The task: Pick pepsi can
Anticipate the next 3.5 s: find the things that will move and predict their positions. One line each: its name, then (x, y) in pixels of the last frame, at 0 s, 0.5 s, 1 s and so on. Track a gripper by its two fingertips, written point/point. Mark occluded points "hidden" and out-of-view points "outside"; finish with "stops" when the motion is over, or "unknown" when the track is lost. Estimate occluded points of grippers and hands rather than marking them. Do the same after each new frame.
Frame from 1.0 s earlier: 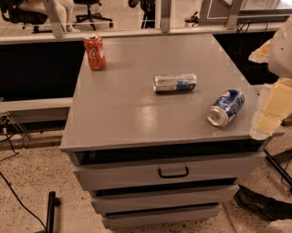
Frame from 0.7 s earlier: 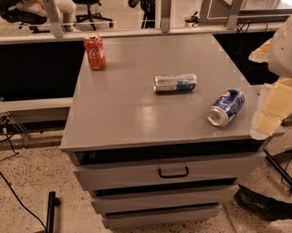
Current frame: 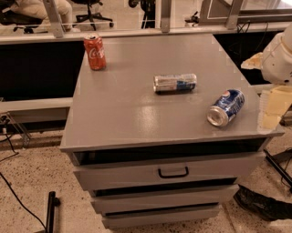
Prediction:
blue Pepsi can: (226, 108) (226, 108) (226, 108) (226, 108) (226, 108) (227, 107) (229, 100) (231, 93)
robot gripper: (241, 66)/(264, 132) (234, 69)/(264, 131) (227, 72)/(264, 131) (218, 76)/(263, 131) (214, 88)/(251, 128) (214, 95)/(241, 123) (217, 88)/(241, 115) (220, 81)/(242, 108)

